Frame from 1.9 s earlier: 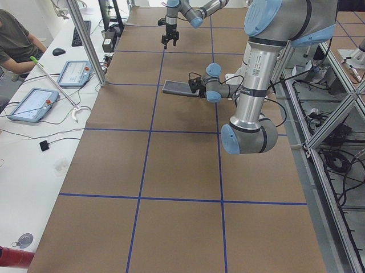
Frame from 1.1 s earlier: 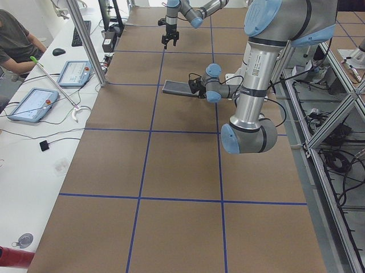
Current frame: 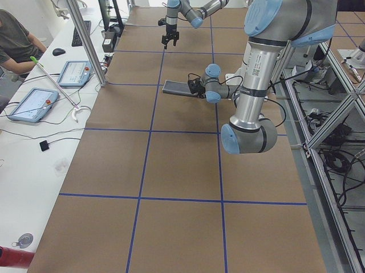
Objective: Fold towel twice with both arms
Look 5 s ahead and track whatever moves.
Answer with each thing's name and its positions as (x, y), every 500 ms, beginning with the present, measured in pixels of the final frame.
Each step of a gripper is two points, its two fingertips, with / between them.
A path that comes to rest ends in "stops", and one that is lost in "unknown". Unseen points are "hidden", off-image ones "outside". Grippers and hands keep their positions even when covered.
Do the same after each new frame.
gray towel: (180, 89) (180, 88) (180, 88) (178, 87) (175, 87) (173, 86) (170, 86) stops
robot's left gripper: (197, 96)/(196, 93) (197, 94)/(196, 94) (196, 92)/(196, 92) (190, 86)/(190, 86) (180, 81)/(180, 80) (169, 77)/(169, 77) (162, 79)/(162, 79) (161, 79)/(161, 79) (159, 82)/(158, 81) (157, 84)/(153, 74) (158, 81)/(153, 70)

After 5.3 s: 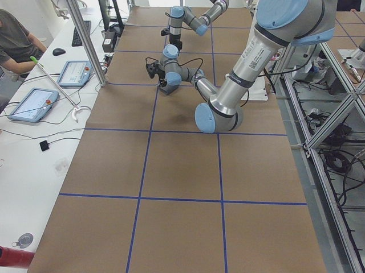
robot's left gripper: (160, 86)/(155, 74) (167, 99)/(162, 87) stops
robot's right gripper: (170, 59)/(177, 56) (164, 70)/(173, 68) (164, 78)/(170, 77) (167, 81)/(170, 78) (168, 81)/(169, 79) (168, 81)/(169, 79) (168, 81)/(169, 79) (168, 81)/(169, 80) (168, 80)/(168, 80) (168, 80)/(168, 80) (164, 76)/(164, 76)

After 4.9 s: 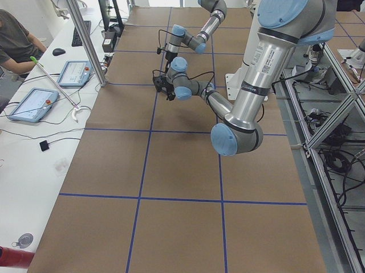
robot's left gripper: (167, 99)/(162, 87) (168, 99)/(163, 87) (168, 99)/(163, 87) (167, 96)/(162, 84) (166, 91)/(160, 79) (168, 81)/(162, 69) (169, 80)/(163, 68) (167, 85)/(162, 73) (166, 84)/(161, 72) (166, 87)/(161, 75) (166, 89)/(161, 77)
robot's right gripper: (165, 77)/(165, 77) (164, 75)/(164, 75) (164, 75)/(164, 75) (164, 76)/(164, 76) (163, 74)/(164, 71) (163, 60)/(164, 57) (162, 50)/(164, 47) stops

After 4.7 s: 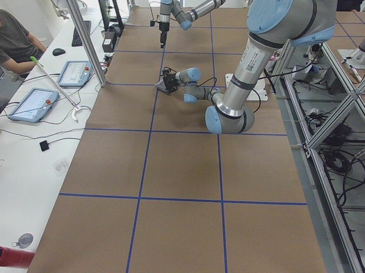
robot's left gripper: (166, 88)/(161, 76) (166, 89)/(162, 77) (167, 89)/(162, 77) (168, 85)/(164, 73) (169, 85)/(165, 73) (171, 87)/(167, 75) (172, 84)/(168, 71) (175, 97)/(172, 83) (168, 130)/(167, 115) (158, 157)/(163, 143) (163, 167)/(168, 151)
robot's right gripper: (163, 48)/(164, 46) (162, 47)/(164, 45) (162, 46)/(164, 44) (162, 46)/(164, 44) (163, 46)/(164, 44) (163, 46)/(164, 44) (162, 45)/(164, 43) (162, 36)/(164, 33) (165, 24)/(165, 20) (168, 16)/(167, 11) (169, 13)/(168, 8)

